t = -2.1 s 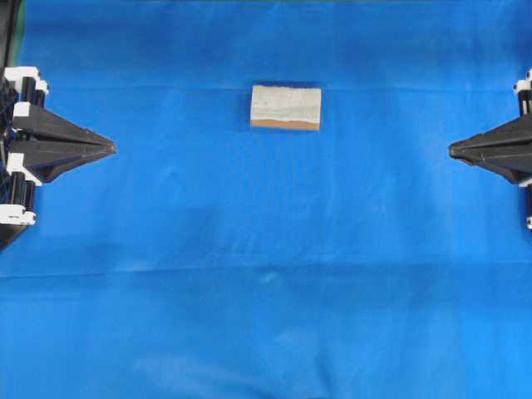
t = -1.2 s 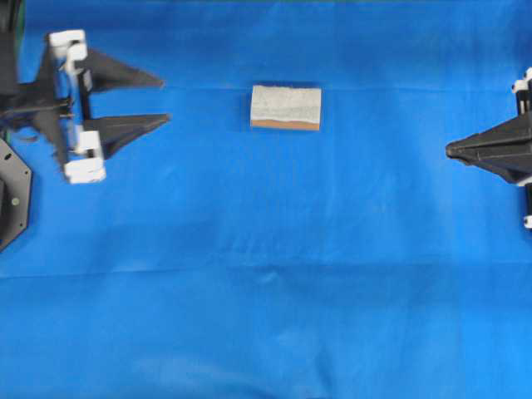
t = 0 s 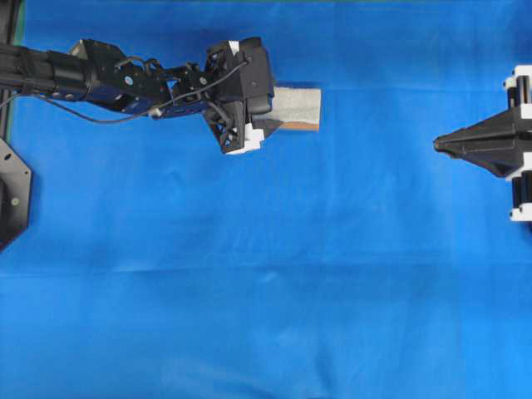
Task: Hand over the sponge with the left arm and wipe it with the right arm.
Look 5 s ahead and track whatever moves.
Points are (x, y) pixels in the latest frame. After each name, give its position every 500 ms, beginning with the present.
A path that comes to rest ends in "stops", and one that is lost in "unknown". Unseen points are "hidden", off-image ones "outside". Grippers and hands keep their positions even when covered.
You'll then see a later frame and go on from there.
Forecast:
grey and orange sponge: (285, 107) (286, 109) (285, 128) (285, 152) (284, 168) (284, 177) (283, 185) (282, 185) (281, 184) (279, 184) (284, 186)
robot's left gripper: (277, 103) (277, 107) (276, 108) (274, 130) (271, 189) (271, 188) (271, 183) (271, 182) (271, 182) (271, 181) (255, 177)
robot's right gripper: (457, 146) (454, 148) (450, 149) (448, 148) (445, 146) (411, 161) (342, 181) (308, 179) (305, 181) (304, 181) (312, 183)

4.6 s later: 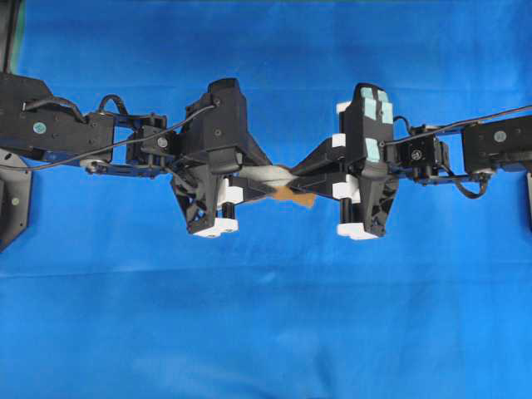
grey and orange sponge: (278, 184) (285, 187) (292, 189) (294, 196) (291, 197) (294, 155) (290, 152) (282, 196) (288, 190) (290, 196) (288, 217)
robot's left gripper: (272, 181) (239, 178) (193, 174) stops
robot's right gripper: (305, 182) (317, 183) (325, 182) (313, 198) (309, 205) (313, 151) (315, 136) (305, 223) (308, 210) (325, 127) (317, 162)

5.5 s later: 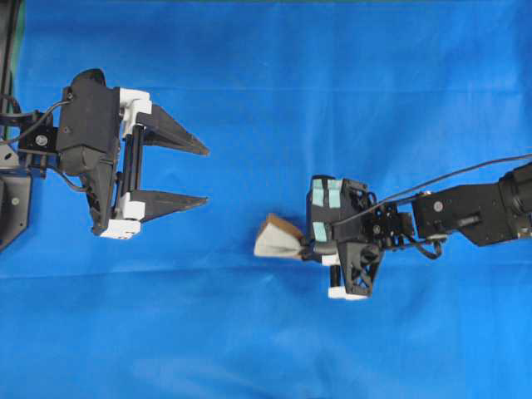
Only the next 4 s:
grey and orange sponge: (286, 239) (288, 214) (291, 189) (292, 181) stops
robot's left gripper: (194, 176) (195, 176) (194, 176) (195, 176) (195, 176) (195, 176) (195, 176) (188, 173) (123, 160)
robot's right gripper: (311, 255) (312, 210) (314, 171) (313, 175) (312, 185) (316, 174) (335, 156) (344, 153) (438, 133)

